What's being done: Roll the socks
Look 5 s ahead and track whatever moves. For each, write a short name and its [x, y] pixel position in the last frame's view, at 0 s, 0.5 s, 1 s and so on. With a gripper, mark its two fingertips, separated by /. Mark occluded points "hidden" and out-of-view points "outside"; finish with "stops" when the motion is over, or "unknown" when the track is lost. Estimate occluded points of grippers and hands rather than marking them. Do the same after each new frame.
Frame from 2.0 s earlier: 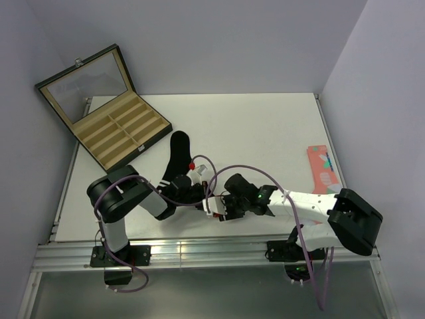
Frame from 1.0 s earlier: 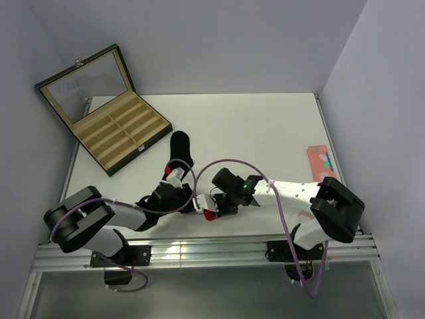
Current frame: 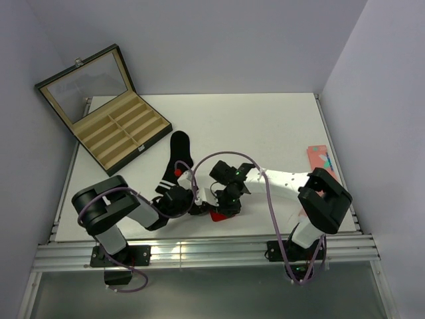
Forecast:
robot's left gripper: [213, 205]/[214, 205] [213, 204]/[215, 204] [204, 211]/[207, 210] [204, 216]/[210, 216] [206, 215]/[213, 215] [209, 207]/[217, 210] [208, 209]/[216, 211] [205, 213]/[212, 213] [209, 220]/[216, 217] [216, 218]/[222, 213] [222, 217]/[227, 211]

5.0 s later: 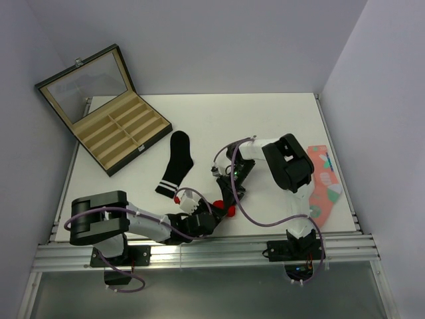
red sock: [224, 209] [221, 207] [222, 207] [223, 207] [224, 208] [224, 209] [224, 208] [224, 205] [223, 203] [213, 188] [195, 158]
robot's left gripper: [222, 217]/[227, 211] [213, 212]/[217, 206] [216, 209]/[219, 202] [219, 208]/[222, 201] [220, 209]/[223, 202] [221, 208]/[223, 203] [221, 206]/[224, 202] [221, 203]/[223, 199] [220, 202]/[222, 198] [216, 198]/[219, 195] [197, 162]/[201, 159]
robot's right gripper: [225, 211]/[227, 211] [221, 209]/[223, 209] [222, 208]/[223, 208] [224, 209]/[225, 209] [225, 210]/[226, 210] [225, 211]/[226, 211] [225, 211]/[227, 210] [224, 210]/[228, 208] [229, 207]/[234, 204] [232, 199]/[237, 195] [237, 179]/[243, 173]

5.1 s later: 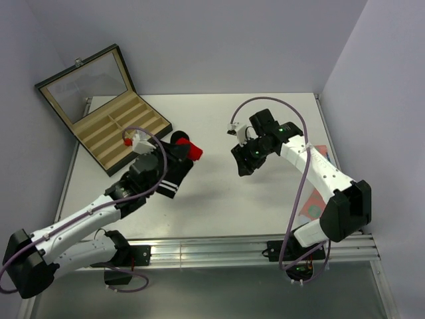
red sock: [189, 150] [158, 136] [139, 147] [122, 157] [122, 152] [121, 151] [121, 151] [121, 150] hidden hidden hidden
robot's left gripper: [185, 148]/[188, 145] [153, 135]/[155, 130] [131, 137]/[130, 131] [121, 161]/[120, 155] [118, 155]/[117, 149] [121, 154]/[119, 149] [121, 153]/[118, 148] [120, 153]/[118, 148] [121, 157]/[119, 151] stops
robot's right gripper: [240, 174]/[246, 168] [243, 154]/[250, 145] [246, 147]/[252, 138] [242, 150]/[247, 142] [241, 154]/[246, 145] [240, 154]/[245, 146] [241, 157]/[245, 148] [241, 159]/[245, 151] [241, 159]/[245, 151] stops

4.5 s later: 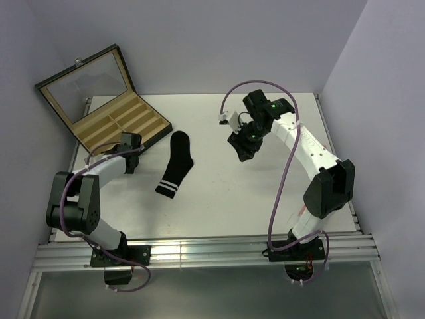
compartment box with glass lid: [104, 110] [106, 113] [108, 116] stops
robot's left gripper: [122, 157]/[120, 151] [122, 157]/[120, 151] [128, 162]/[126, 157] [129, 166]/[127, 160] [128, 167]/[122, 152] [127, 167]/[121, 149] [124, 161]/[118, 142] [119, 149]/[120, 130] [113, 144]/[118, 129] [118, 141]/[124, 126] [116, 137]/[123, 123]
robot's right gripper: [241, 160]/[245, 153] [241, 162]/[245, 154] [242, 163]/[246, 155] [242, 164]/[246, 156] [242, 164]/[246, 156] [242, 164]/[246, 156] [242, 162]/[246, 154] [222, 161]/[226, 153] [189, 175]/[193, 167] [171, 190]/[175, 183] [163, 191]/[167, 184]

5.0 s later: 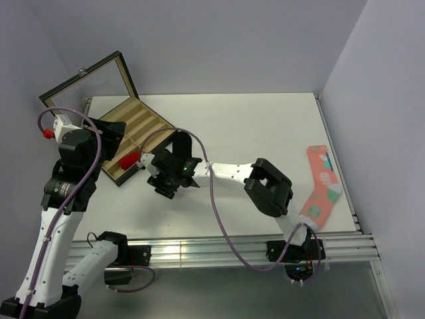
black sock with white stripes: [177, 165] [177, 165] [179, 166] [186, 173] [187, 180] [189, 184] stops
robot's left gripper: [116, 138]/[123, 123] [116, 139]/[123, 125] [118, 143]/[126, 129] [134, 173]/[143, 162] [149, 188]/[156, 180] [157, 187]/[165, 181] [158, 184]/[165, 176] [154, 185]/[161, 178] [153, 186]/[160, 178] [154, 186]/[161, 178] [160, 189]/[167, 183]
robot's right gripper: [163, 191]/[167, 184] [160, 195]/[164, 188] [164, 195]/[167, 189] [177, 204]/[178, 200] [181, 216]/[182, 211] [197, 217]/[197, 208] [205, 221]/[205, 212] [204, 215]/[204, 205] [201, 219]/[200, 210] [200, 220]/[199, 213] [199, 220]/[199, 219]

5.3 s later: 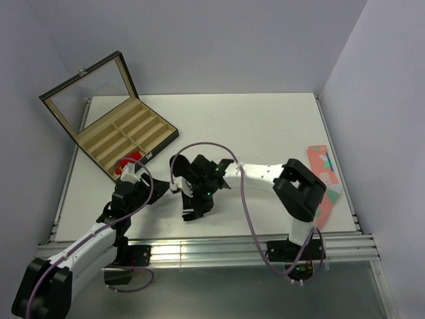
robot's left gripper: [165, 188]/[170, 183] [179, 185]/[183, 185] [190, 187]/[195, 189] [195, 194]/[200, 196] [198, 206]/[204, 208] [200, 201]/[208, 206] [200, 206]/[208, 211] [200, 209]/[208, 214] [201, 209]/[207, 213] [203, 211]/[205, 212] [206, 211]/[206, 211]
robot's right gripper: [196, 216]/[196, 215] [200, 217]/[200, 216] [203, 214]/[204, 214] [206, 210]/[207, 209] [211, 208]/[211, 208] [211, 208]/[212, 208] stops

